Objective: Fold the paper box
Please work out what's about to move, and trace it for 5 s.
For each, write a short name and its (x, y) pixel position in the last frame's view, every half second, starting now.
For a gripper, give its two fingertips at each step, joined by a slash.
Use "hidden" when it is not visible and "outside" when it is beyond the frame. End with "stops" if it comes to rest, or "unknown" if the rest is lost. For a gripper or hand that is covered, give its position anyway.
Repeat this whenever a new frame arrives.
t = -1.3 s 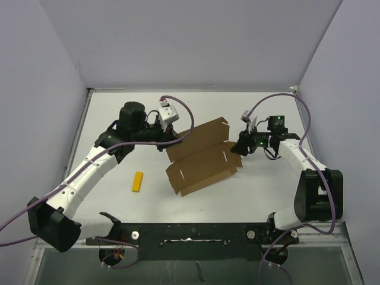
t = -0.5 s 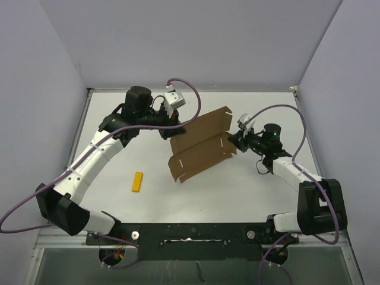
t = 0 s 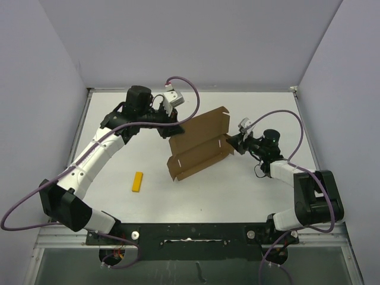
brown cardboard box: (200, 144) (200, 147) (200, 150) (200, 153) (199, 153) (200, 153) (200, 150) (199, 146) (199, 144) (200, 148) (202, 150)
robot's right gripper: (227, 139)/(228, 138) (225, 144)/(226, 142) (224, 149)/(227, 144) (228, 150)/(232, 143) (230, 151)/(234, 143) (228, 152)/(232, 145) (229, 145)/(229, 145) (225, 143)/(226, 142) (225, 144)/(225, 142) (224, 149)/(225, 146) (226, 146)/(227, 145)

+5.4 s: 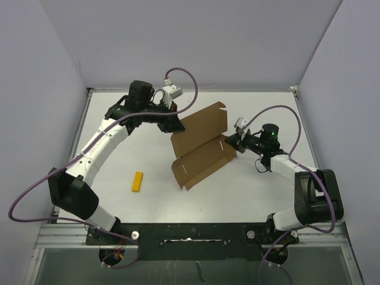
brown cardboard box: (201, 145) (194, 137) (196, 141) (199, 146) (200, 148) (200, 148) (200, 147) (201, 142) stops
robot's right gripper: (225, 140)/(226, 139) (217, 131)/(217, 130) (218, 135)/(221, 131) (219, 140)/(222, 136) (225, 137)/(229, 130) (230, 141)/(234, 133) (227, 141)/(228, 140) (226, 134)/(227, 134) (222, 134)/(223, 133) (222, 136)/(223, 134) (220, 140)/(222, 137)

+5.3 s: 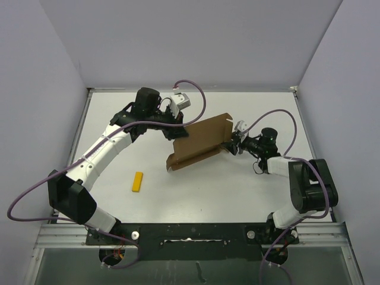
brown cardboard box: (201, 141) (201, 141) (200, 141) (198, 140) (197, 140) (195, 139) (193, 137) (197, 134) (206, 150) (208, 161) (209, 164)
robot's left gripper: (188, 134)/(189, 135) (188, 134)/(188, 135) (187, 133)/(187, 134) (184, 131)/(185, 132) (185, 131)/(185, 132) (183, 130)/(184, 131) (181, 128)/(181, 129) (180, 121)/(181, 121) (179, 128)/(184, 130) (181, 138)/(186, 139) (185, 149)/(186, 149)
robot's right gripper: (222, 142)/(226, 136) (231, 145)/(236, 129) (235, 131)/(237, 128) (224, 143)/(225, 137) (220, 144)/(221, 137) (215, 141)/(216, 137) (214, 137)/(214, 135) (221, 129)/(221, 128) (229, 143)/(230, 141) (230, 150)/(231, 149) (230, 151)/(230, 150)

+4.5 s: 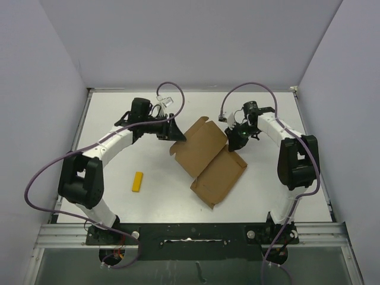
brown cardboard box: (208, 162) (209, 164) (209, 166) (208, 166) (208, 165) (208, 164) (208, 163) (208, 164) (209, 161) (210, 157) (211, 153)
robot's left gripper: (181, 139)/(186, 139) (185, 149)/(186, 149) (186, 149)/(186, 149) (185, 149)/(186, 149) (185, 149)/(186, 149) (185, 148)/(186, 148) (185, 149)/(186, 149) (185, 148)/(186, 149) (185, 149)/(186, 149) (186, 146)/(187, 146) (190, 129)/(192, 130)
robot's right gripper: (230, 150)/(230, 149) (230, 151)/(230, 150) (229, 155)/(230, 153) (229, 158)/(230, 156) (231, 160)/(232, 157) (234, 159)/(234, 158) (234, 157)/(235, 156) (232, 159)/(234, 157) (231, 157)/(232, 155) (230, 154)/(231, 153) (233, 149)/(239, 142)

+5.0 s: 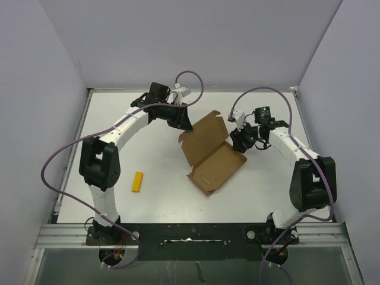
brown cardboard box: (211, 153) (210, 157) (209, 159) (209, 159) (209, 159) (206, 159) (205, 160) stops
robot's left gripper: (190, 129)/(193, 130) (175, 130)/(186, 134) (171, 151)/(181, 152) (178, 171)/(183, 171) (179, 176)/(183, 176) (177, 175)/(183, 175) (177, 164)/(186, 165) (181, 167)/(187, 167) (184, 172)/(190, 172) (189, 169)/(194, 169) (187, 165)/(192, 165)
robot's right gripper: (234, 149)/(240, 142) (233, 148)/(239, 139) (230, 141)/(236, 131) (245, 146)/(246, 146) (247, 155)/(248, 155) (241, 159)/(242, 159) (234, 160)/(234, 160) (243, 152)/(244, 151) (241, 160)/(241, 159) (235, 163)/(236, 162) (234, 163)/(235, 162)

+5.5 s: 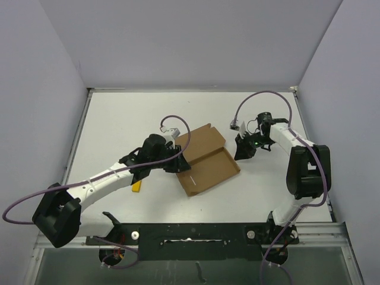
robot's left gripper: (186, 167)/(190, 167) (199, 196)/(201, 197) (195, 198)/(197, 199) (195, 188)/(197, 189) (195, 186)/(197, 186) (189, 185)/(191, 186) (175, 176)/(180, 176) (174, 168)/(179, 168) (179, 167)/(182, 167) (184, 169)/(186, 169) (186, 168)/(187, 168)
robot's right gripper: (235, 159)/(236, 158) (240, 157)/(240, 156) (240, 157)/(240, 156) (236, 160)/(236, 160) (233, 163)/(233, 162) (235, 157)/(237, 153) (219, 183)/(216, 172) (210, 190)/(205, 180) (207, 191)/(205, 186) (205, 188)/(204, 186) (203, 186)/(203, 185)

